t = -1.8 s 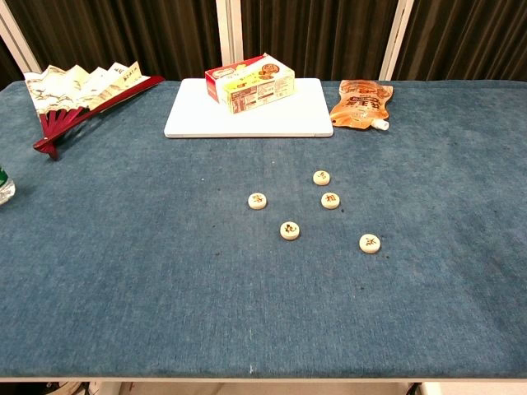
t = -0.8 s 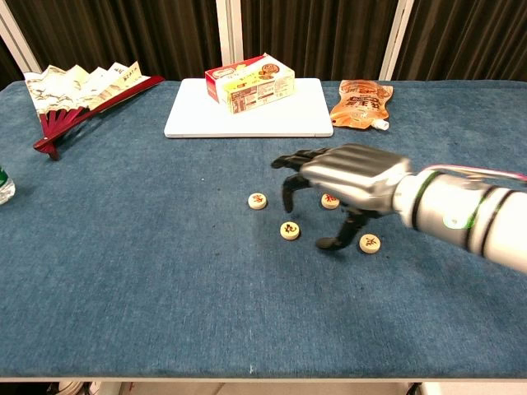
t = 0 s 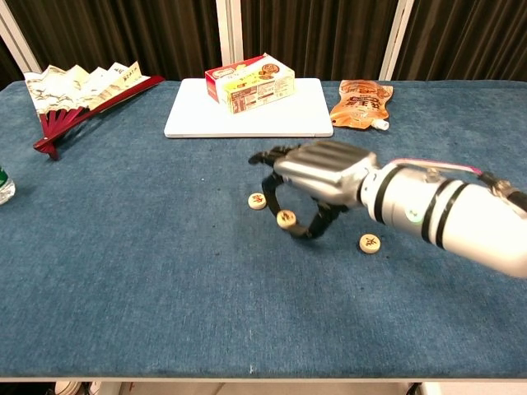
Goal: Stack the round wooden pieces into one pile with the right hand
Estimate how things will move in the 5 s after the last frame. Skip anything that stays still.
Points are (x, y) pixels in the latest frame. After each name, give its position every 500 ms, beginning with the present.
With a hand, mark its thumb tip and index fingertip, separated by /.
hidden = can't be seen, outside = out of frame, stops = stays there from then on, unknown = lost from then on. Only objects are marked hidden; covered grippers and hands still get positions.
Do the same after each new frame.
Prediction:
round wooden piece with black 炮 character: (286, 219) (264, 190) (257, 193) stops
round wooden piece with red 相 character: hidden (330, 201) (330, 201) (330, 201) (330, 201) (330, 201) (330, 200) (306, 189) (263, 181) (260, 185) (258, 187)
right robot hand: (290, 229)/(278, 214) (268, 200)/(257, 185) (260, 202)/(250, 188) (270, 194)/(254, 176) (292, 192)/(269, 169) (344, 208)/(323, 182) (338, 210)/(323, 190) (310, 199)/(300, 184) (267, 190)/(258, 175) (263, 194)/(254, 179) (263, 193)/(249, 179)

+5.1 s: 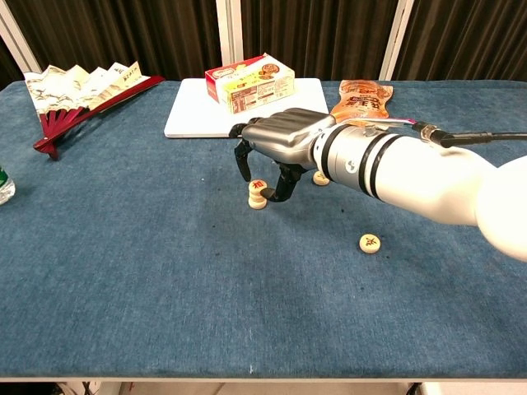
round wooden piece with black 马 character: (321, 178) (321, 178) (321, 178) (321, 177) (287, 170) (265, 178) (258, 182) stops
right robot hand: (263, 193)/(248, 179) (291, 174)/(273, 155) (316, 181)/(300, 161) (325, 184)/(315, 168) (290, 177)/(281, 162) (267, 184)/(258, 170) (261, 187)/(251, 173) (263, 182)/(250, 167) (314, 185)/(289, 153) (377, 229)/(350, 194) (392, 254)/(370, 228)

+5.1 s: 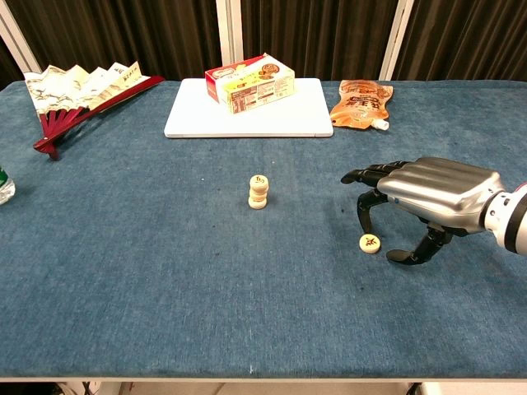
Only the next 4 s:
round wooden piece with black 卒 character: (370, 244) (367, 239) (352, 218) (276, 175) (264, 171) (263, 176) stops
right robot hand: (389, 255)/(368, 231) (375, 252)/(358, 231) (358, 230)/(343, 211) (278, 186)/(268, 169) (266, 181)/(257, 165) (264, 184)/(253, 170) (265, 178)/(250, 160) (275, 165)/(257, 143) (477, 130)/(458, 44)

